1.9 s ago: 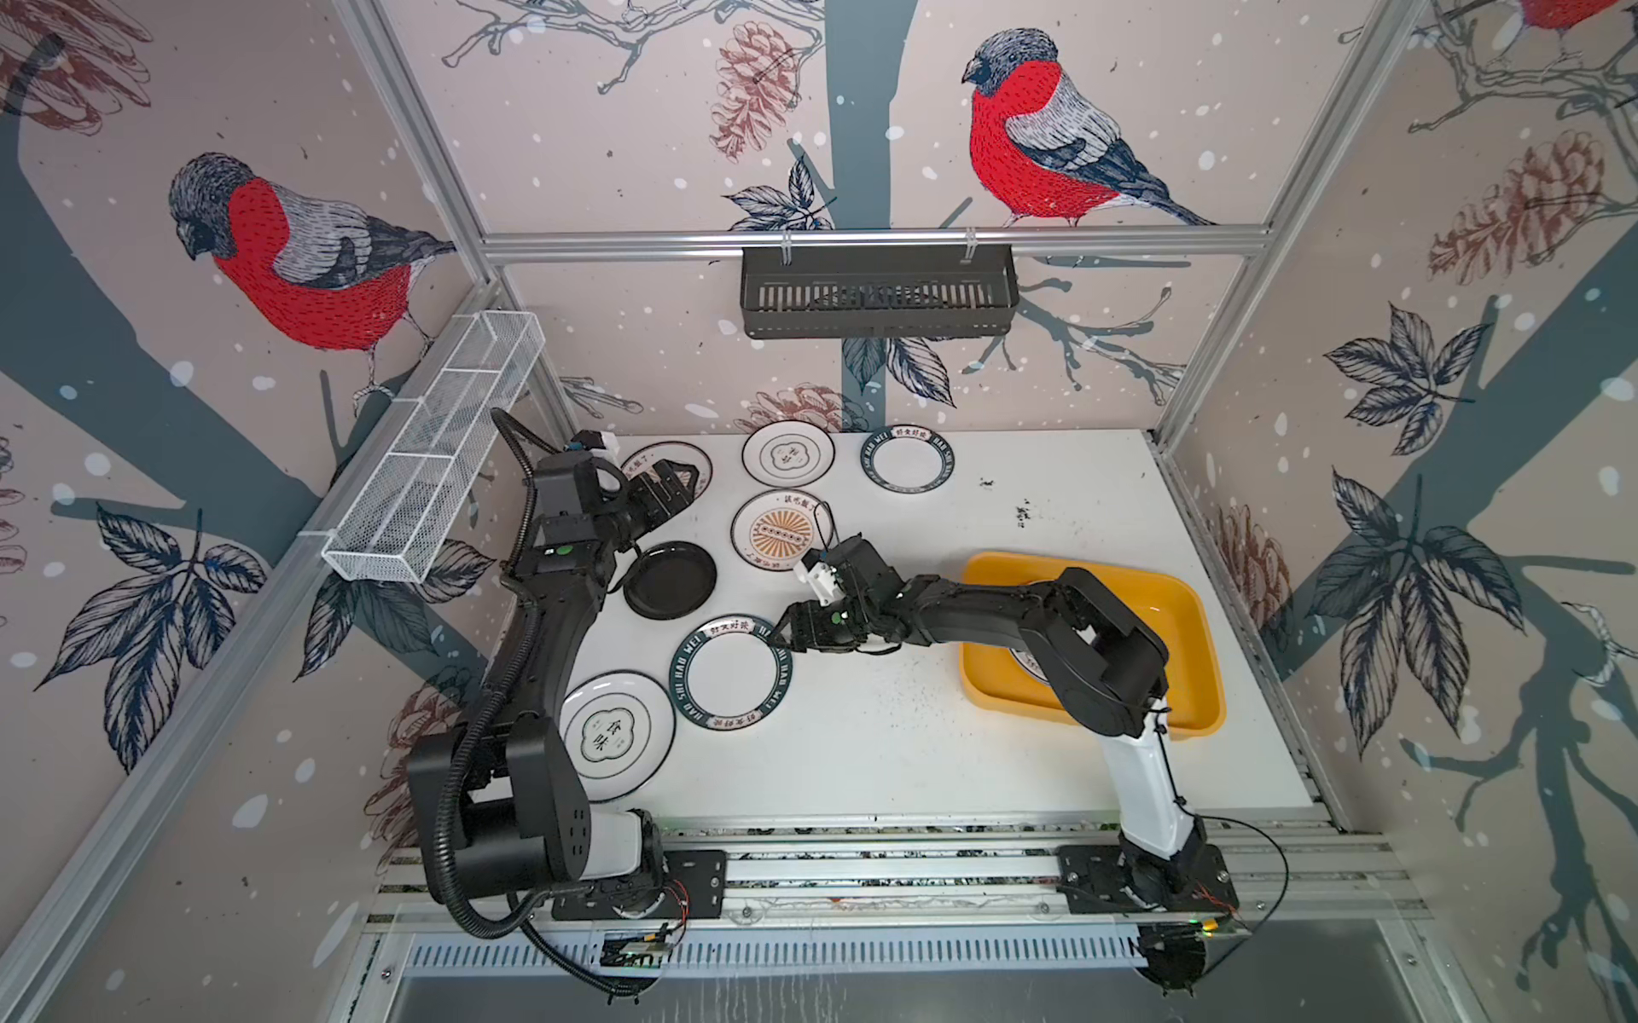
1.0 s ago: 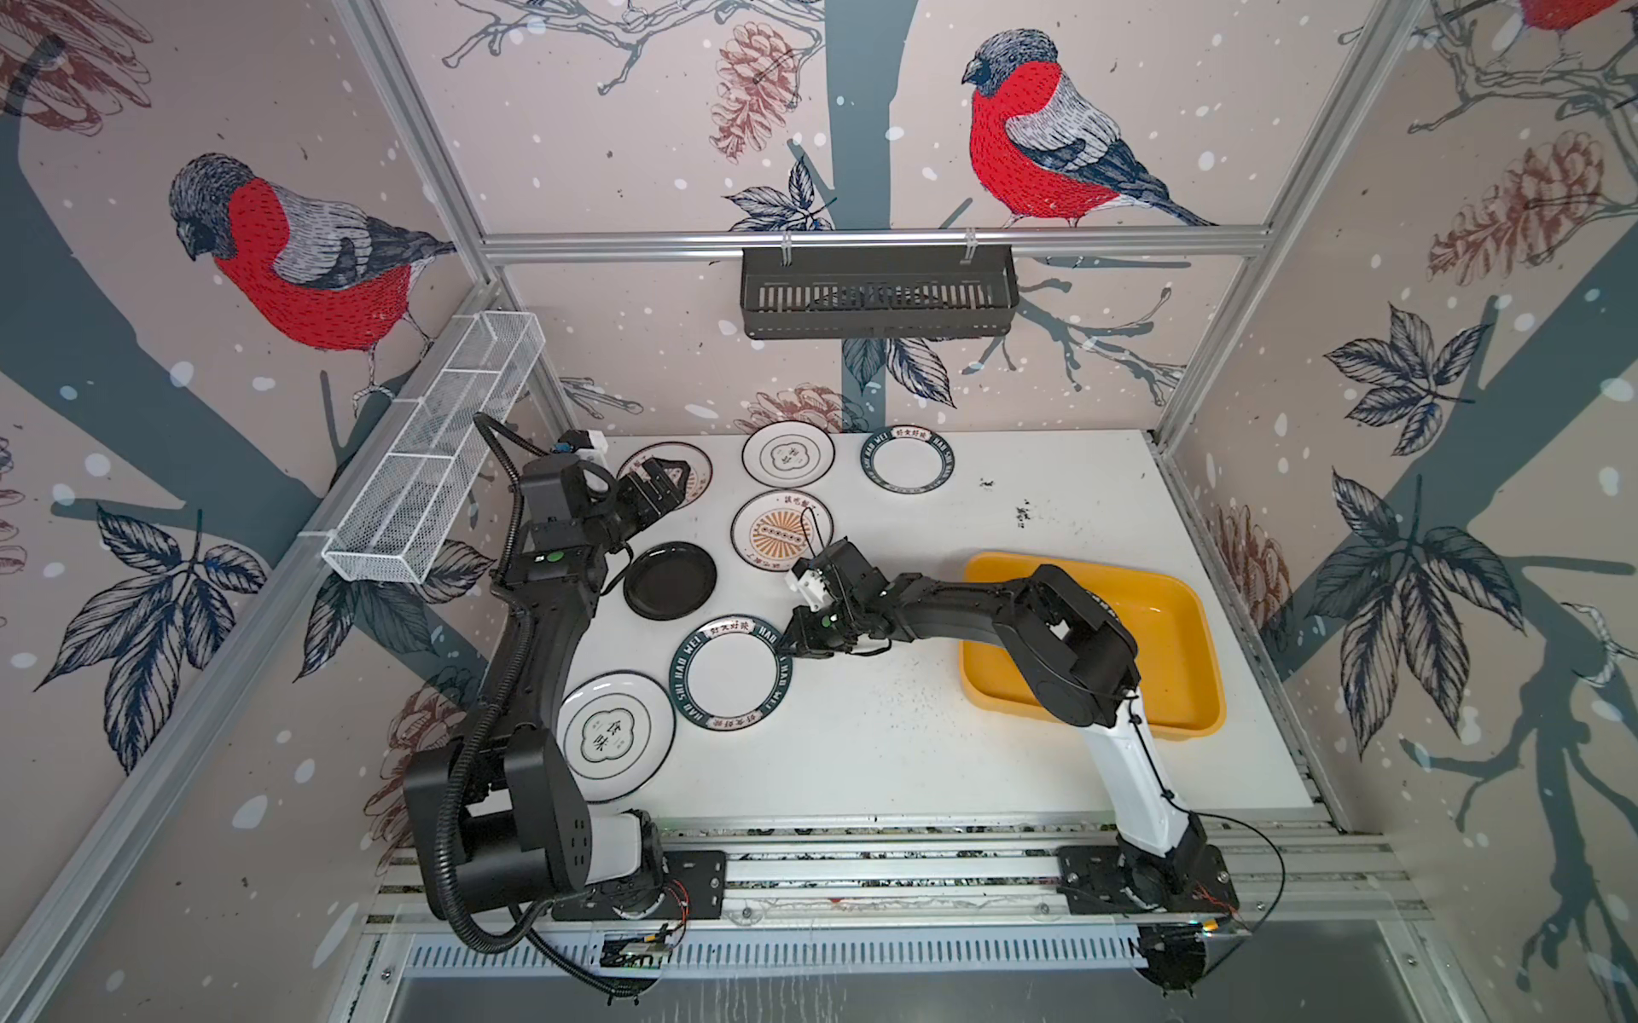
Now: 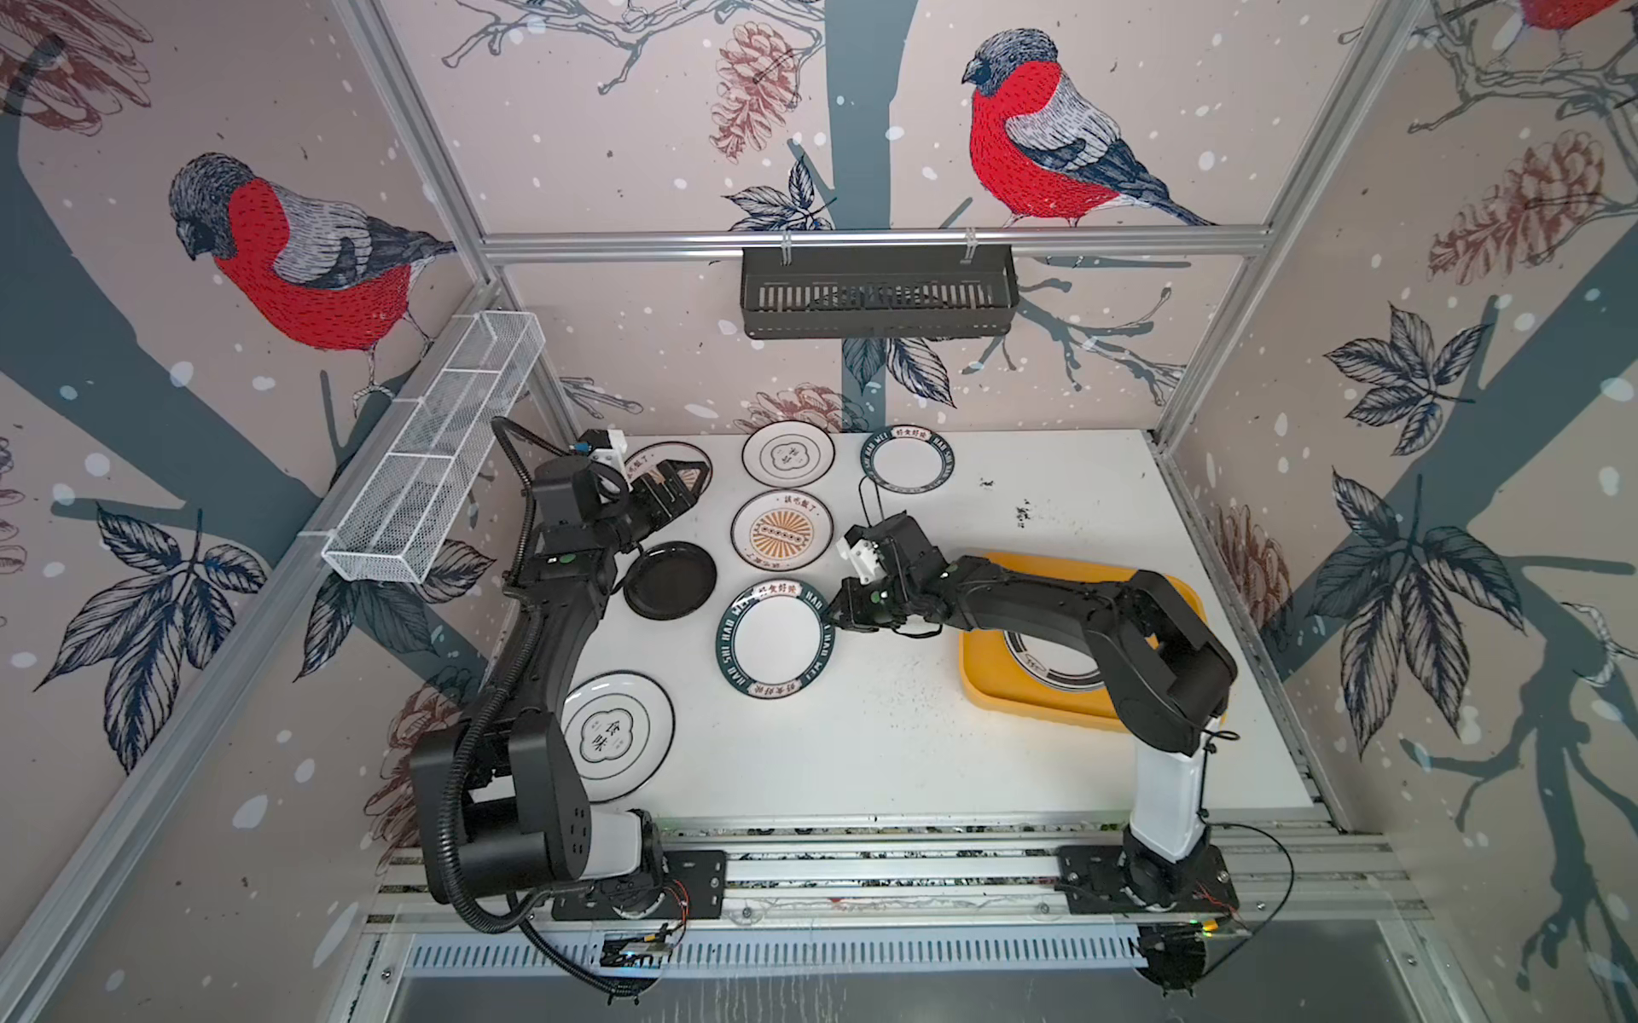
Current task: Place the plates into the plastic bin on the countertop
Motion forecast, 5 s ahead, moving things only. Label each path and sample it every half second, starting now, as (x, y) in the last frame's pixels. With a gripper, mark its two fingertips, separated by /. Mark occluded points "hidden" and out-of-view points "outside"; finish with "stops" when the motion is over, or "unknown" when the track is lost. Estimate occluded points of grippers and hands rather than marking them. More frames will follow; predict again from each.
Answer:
green-rimmed white plate: (775, 639) (834, 586) (932, 552) (1012, 571) (1035, 581) (1039, 591) (1045, 604) (1054, 616) (1065, 625) stops
robot's left gripper: (670, 494)/(706, 468) (756, 495)/(793, 484) (856, 532)/(894, 544) (928, 601)/(964, 630) (940, 619)/(977, 652) (942, 623)/(979, 655) (944, 629)/(980, 658) (954, 617)/(989, 632) (968, 606)/(997, 604) (982, 603)/(991, 587) (982, 582)/(978, 569)
robot's right gripper: (820, 613)/(821, 614) (883, 572)/(884, 572) (982, 552)/(983, 553) (1075, 585)/(1077, 586) (1088, 597)/(1089, 598) (1087, 602)/(1088, 603) (1093, 619)/(1094, 620) (1104, 626)/(1105, 627) (1117, 634)/(1118, 636) stops

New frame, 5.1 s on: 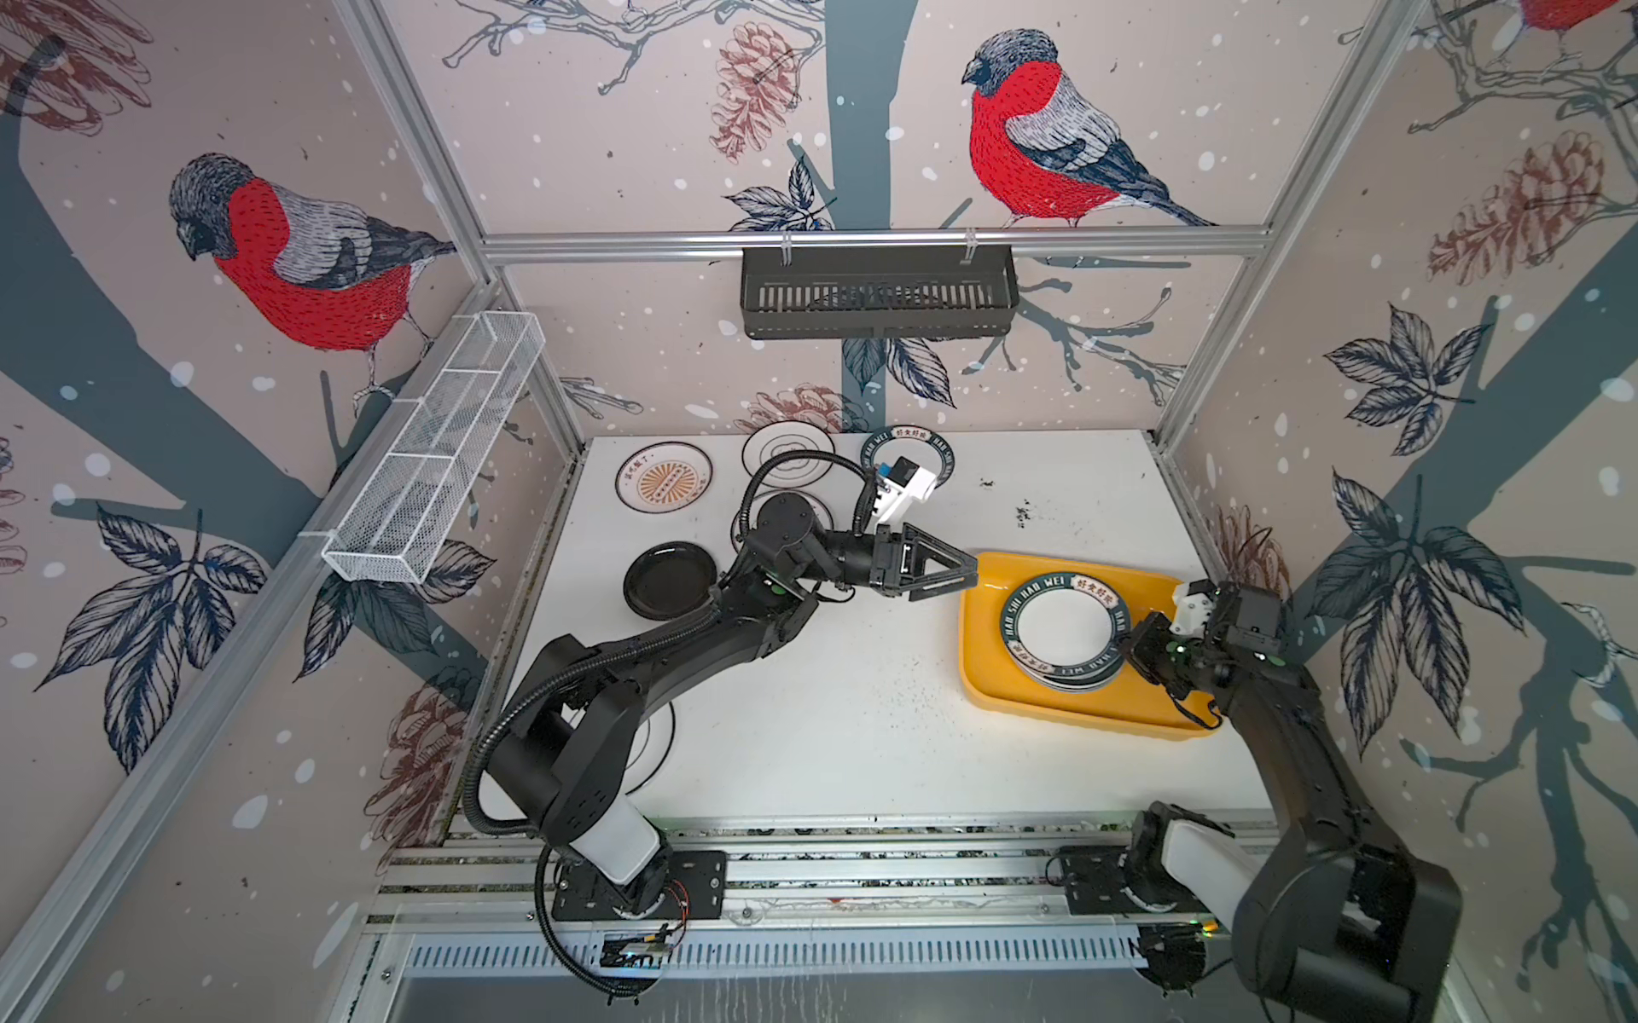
robot's left gripper: (976, 577)/(974, 565) (927, 568)/(955, 570) (876, 582)/(920, 596) (873, 585)/(918, 601) (872, 584)/(917, 599) (824, 563)/(874, 567) (773, 544)/(827, 541) (718, 533)/(768, 514) (687, 545)/(724, 513) stops
robot's right gripper: (1115, 636)/(1117, 637) (1118, 636)/(1119, 638) (1120, 640)/(1121, 641) (1114, 645)/(1119, 652) (1118, 638)/(1138, 660) (1111, 574)/(1151, 607) (969, 492)/(1015, 506) (841, 493)/(877, 500) (820, 527)/(845, 535) (818, 525)/(830, 532) (828, 532)/(829, 533)

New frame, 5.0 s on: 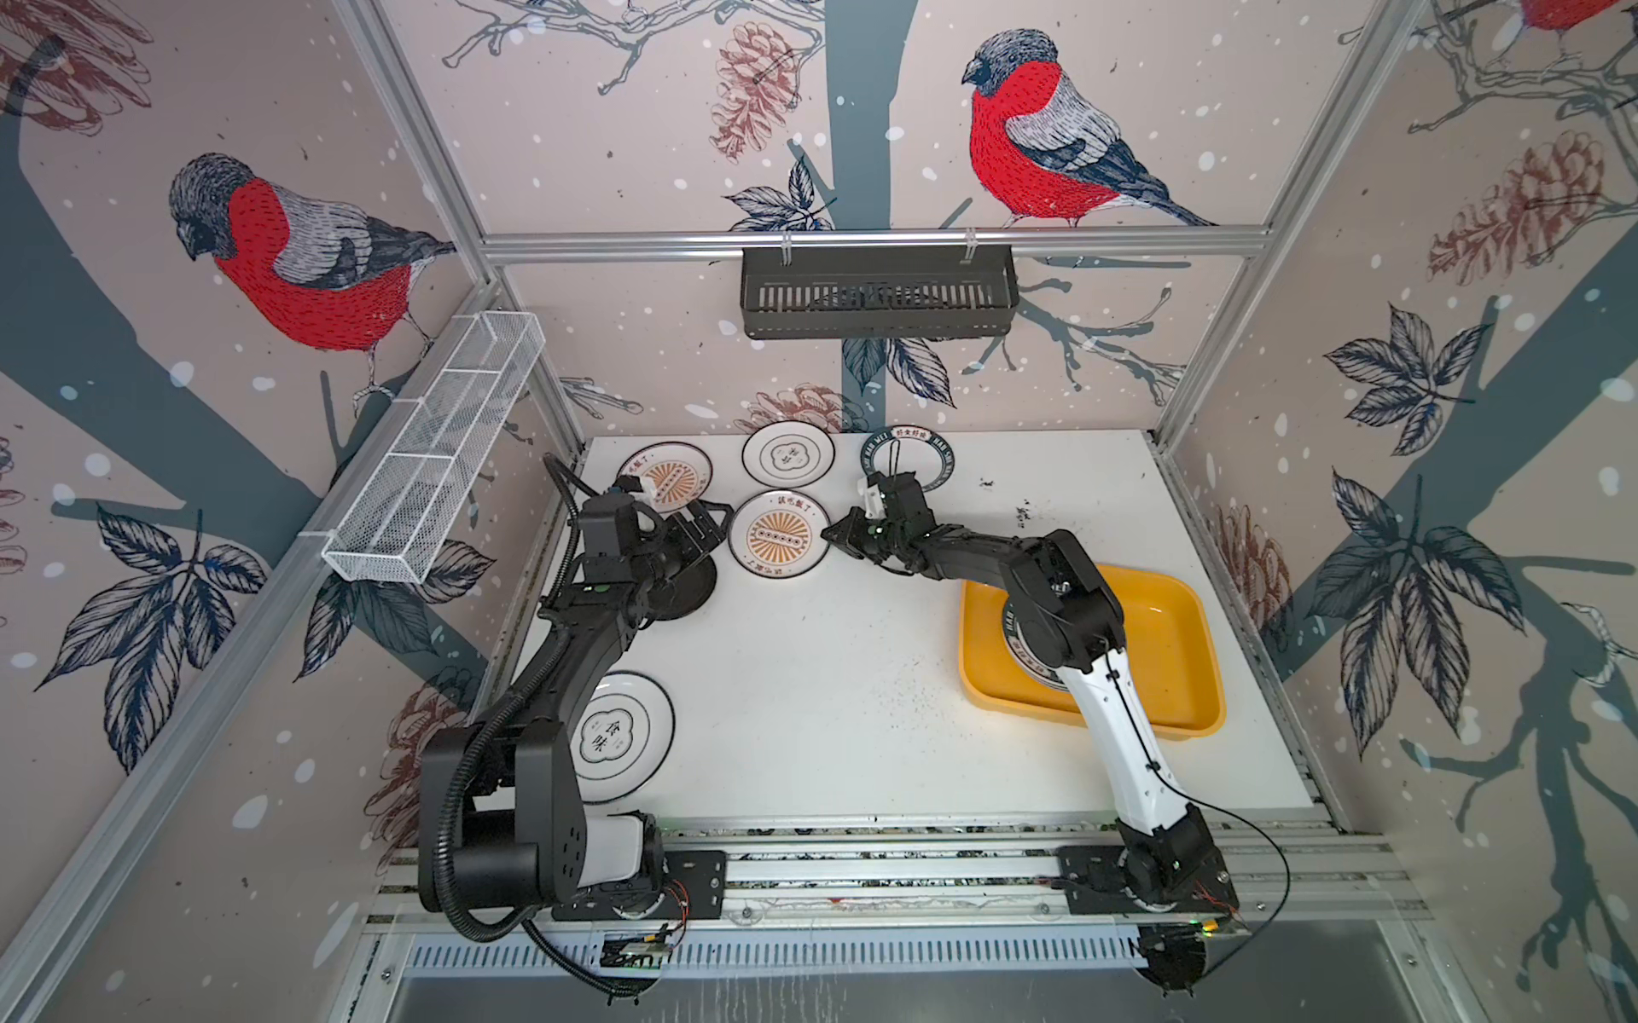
orange sunburst plate: (778, 535) (788, 537) (812, 517) (856, 513) (913, 520) (988, 539) (1040, 571) (1060, 601) (1067, 619) stops
robot's left gripper: (694, 541)/(730, 510) (700, 541)/(735, 510) (720, 535)/(757, 509) (753, 538)/(793, 518) (815, 554)/(853, 544) (871, 576)/(905, 584) (899, 601)/(930, 615) (912, 619)/(941, 632) (914, 620)/(942, 632) (909, 618)/(940, 631) (898, 611)/(931, 621)
robot's right gripper: (827, 531)/(828, 532) (834, 530)/(835, 530) (853, 502)/(855, 502) (882, 504)/(883, 505) (947, 509)/(948, 509) (1048, 555)/(1048, 556) (1098, 589)/(1098, 590) (1110, 633)/(1110, 635) (1118, 640)/(1118, 641) (1115, 638)/(1119, 646) (1114, 631)/(1129, 660)

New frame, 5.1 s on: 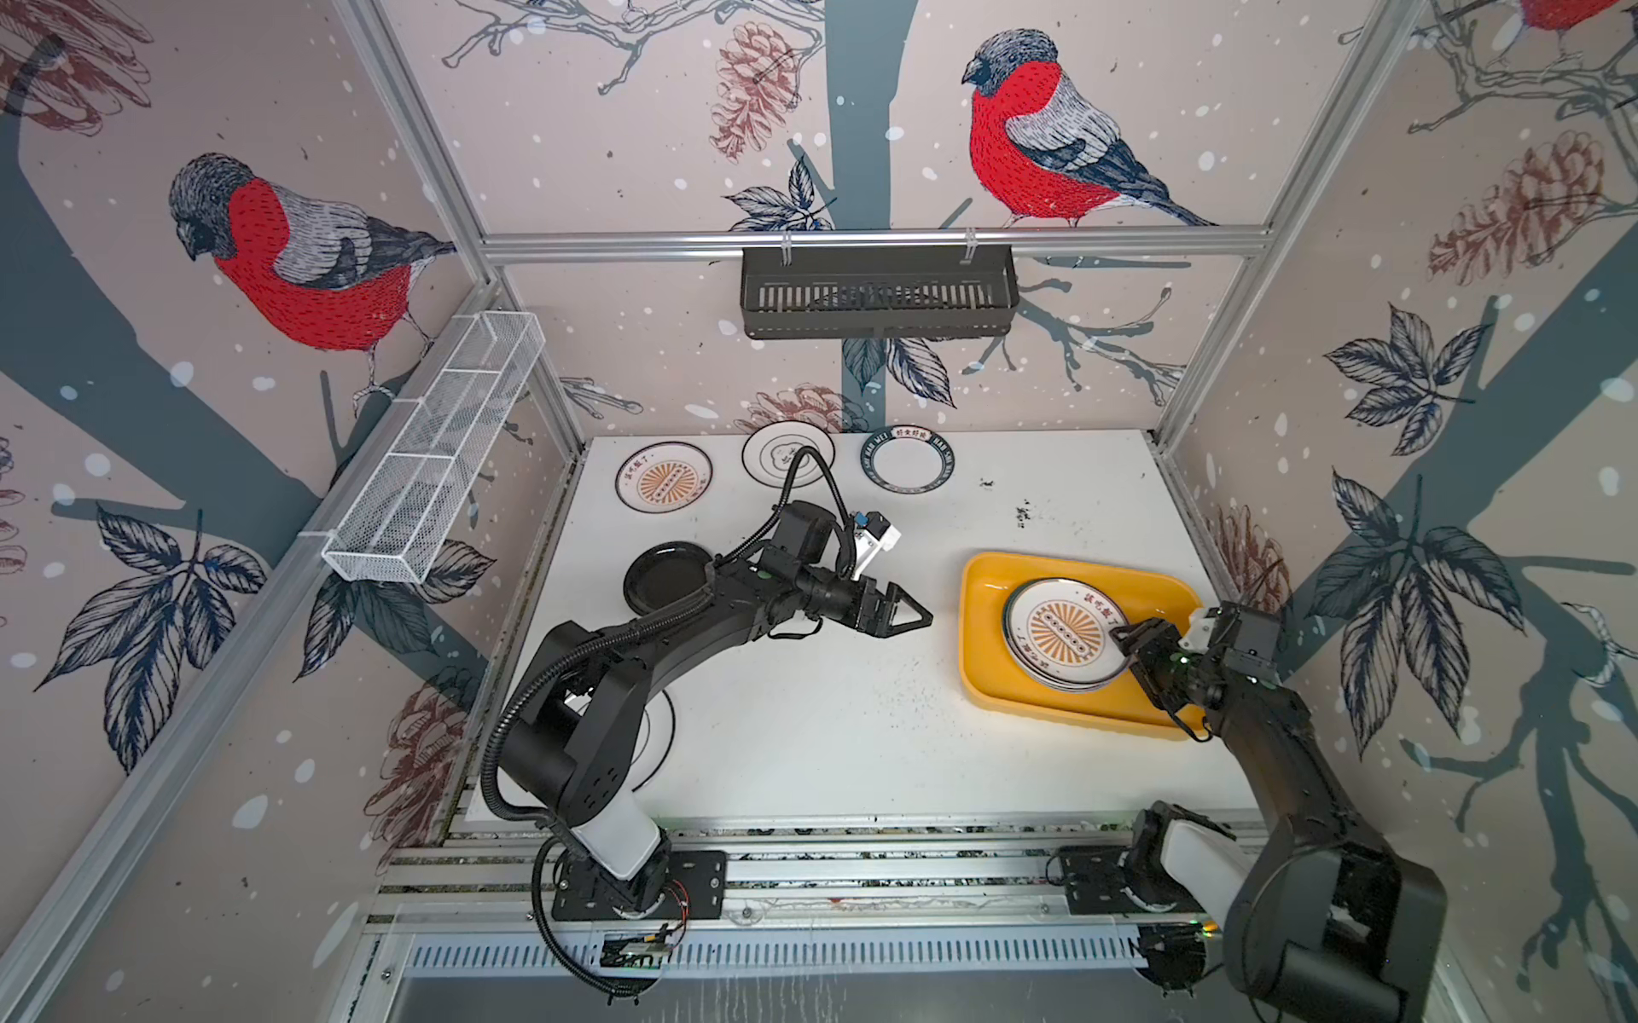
robot's left gripper: (897, 609)/(929, 619) (891, 606)/(925, 615) (856, 580)/(898, 590) (800, 544)/(854, 551) (758, 537)/(804, 527) (763, 536)/(808, 528) (763, 535)/(808, 528) (762, 533)/(807, 526) (757, 527)/(804, 520) (764, 523)/(812, 520) (793, 528)/(840, 532)
robot's right gripper: (1116, 627)/(1132, 658) (1112, 620)/(1134, 657) (1094, 569)/(1132, 611) (1031, 498)/(1076, 529) (956, 442)/(992, 468) (932, 442)/(955, 467) (932, 450)/(945, 469) (939, 467)/(940, 469) (940, 463)/(941, 464) (944, 454)/(945, 455) (960, 445)/(961, 446)

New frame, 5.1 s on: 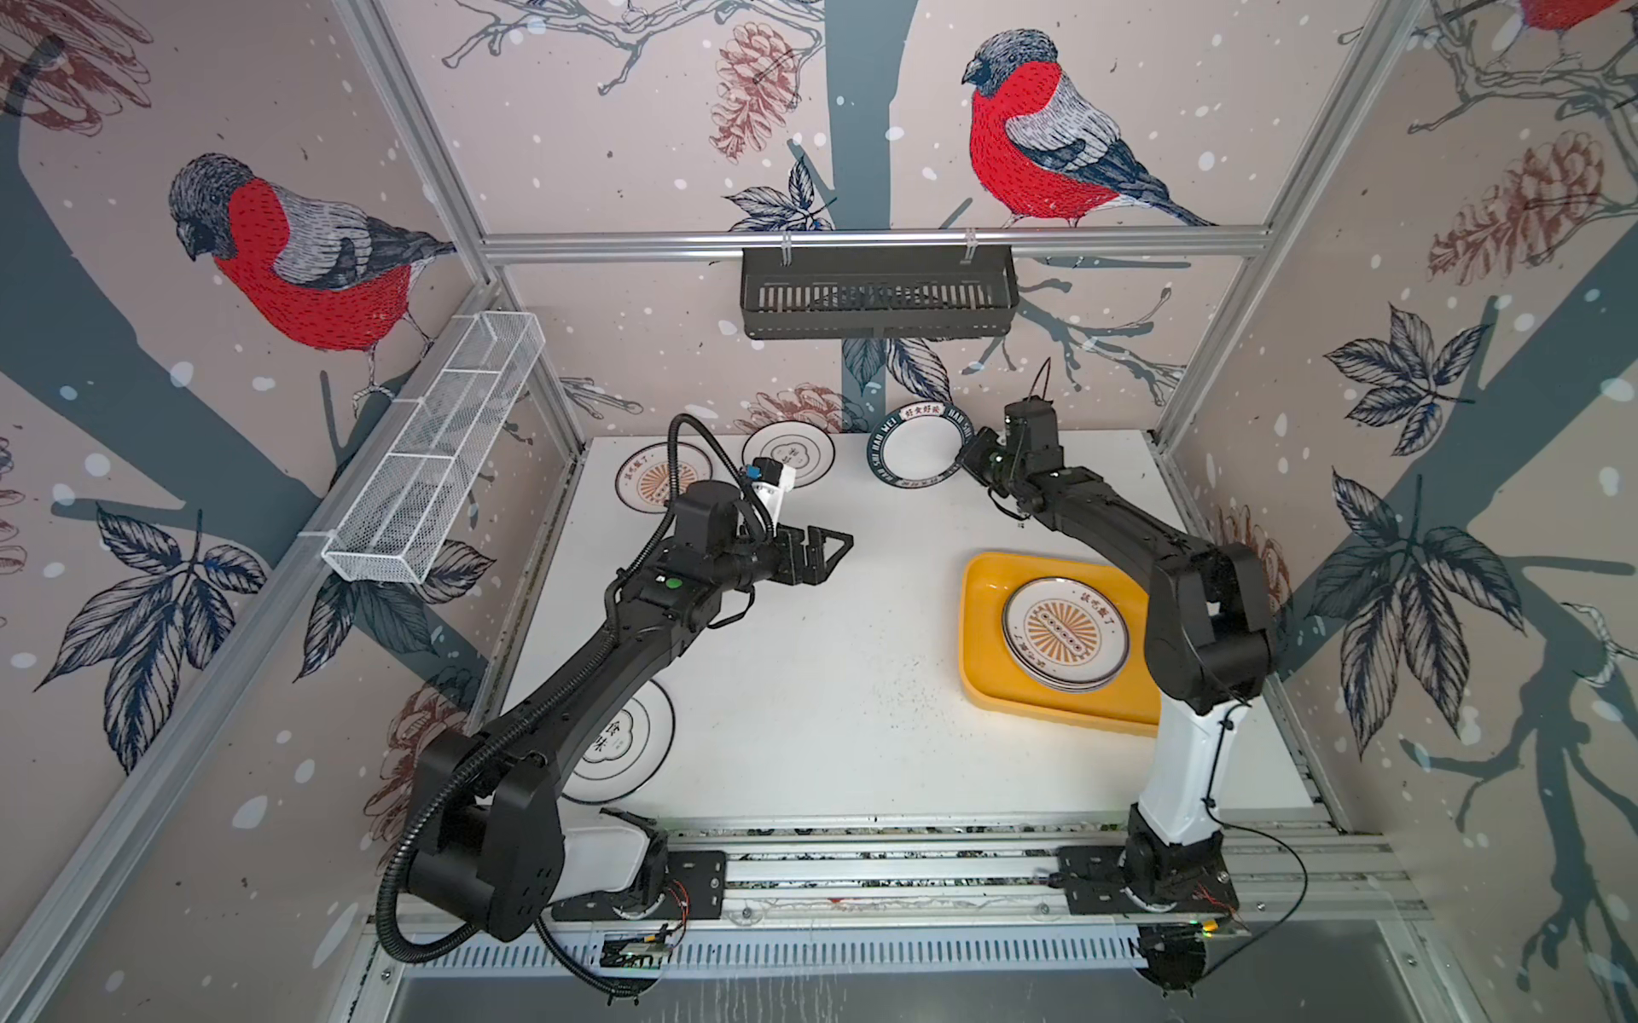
green-rimmed white plate: (919, 445) (952, 471) (1005, 526) (1047, 580) (1059, 605) (1062, 618) (1065, 630) stops
robot's left gripper: (806, 534)/(851, 540) (872, 571)/(913, 596) (887, 597)/(927, 624) (898, 609)/(937, 636) (903, 613)/(942, 642) (904, 614)/(943, 643) (904, 614)/(943, 643) (904, 614)/(943, 643) (891, 603)/(935, 631) (853, 578)/(904, 597) (841, 575)/(893, 592)
robot's right gripper: (964, 444)/(965, 445) (1000, 469)/(1001, 470) (1063, 519)/(1064, 519) (1100, 586)/(1101, 587) (1117, 625)/(1118, 626) (1115, 640)/(1116, 641) (1118, 639)/(1119, 640) (1112, 633)/(1126, 655) (1116, 608)/(1147, 648) (1104, 582)/(1145, 624) (1106, 563)/(1149, 605)

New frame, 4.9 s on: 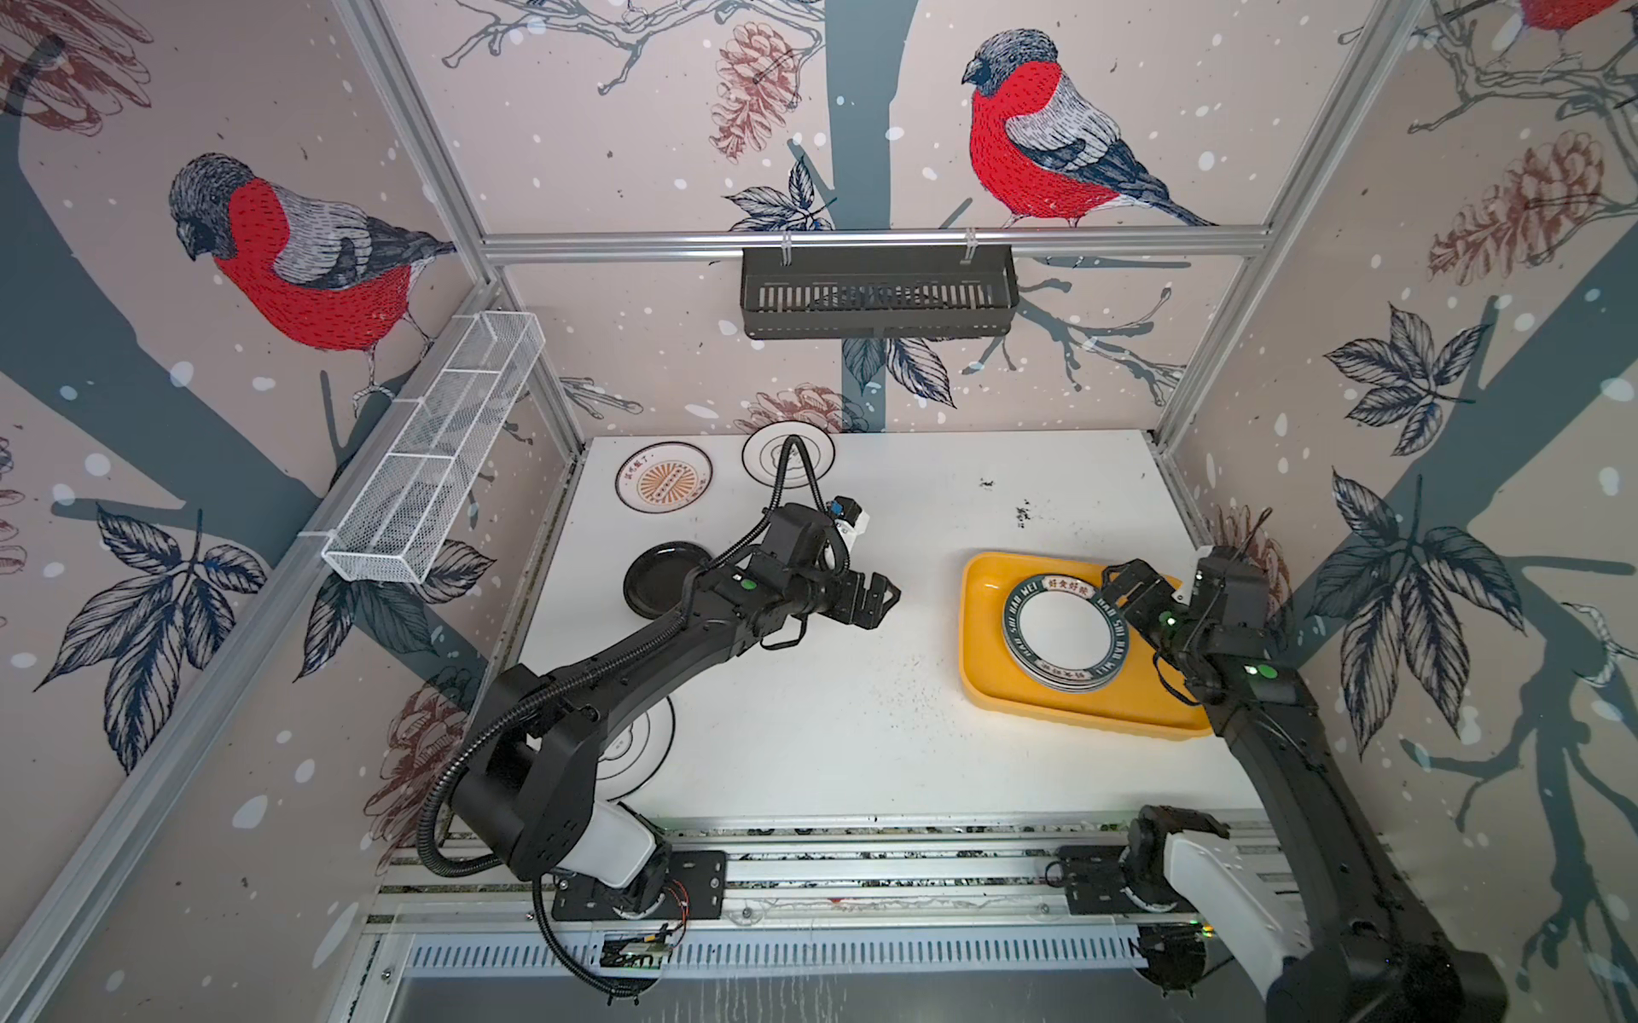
robot's left gripper: (846, 577)/(897, 594) (827, 568)/(880, 580) (797, 552)/(851, 555) (769, 536)/(825, 534) (705, 531)/(758, 516) (690, 530)/(741, 511) (702, 533)/(750, 515) (717, 513)/(758, 488) (733, 495)/(766, 468) (745, 492)/(770, 466) (755, 480)/(770, 461)
robot's right gripper: (1107, 568)/(1149, 610) (1071, 526)/(1118, 561) (996, 477)/(1045, 503) (924, 442)/(971, 461) (887, 431)/(931, 448) (856, 428)/(891, 446) (842, 438)/(867, 460) (858, 434)/(887, 452) (923, 429)/(963, 439) (964, 435)/(1011, 450) (966, 436)/(1011, 453)

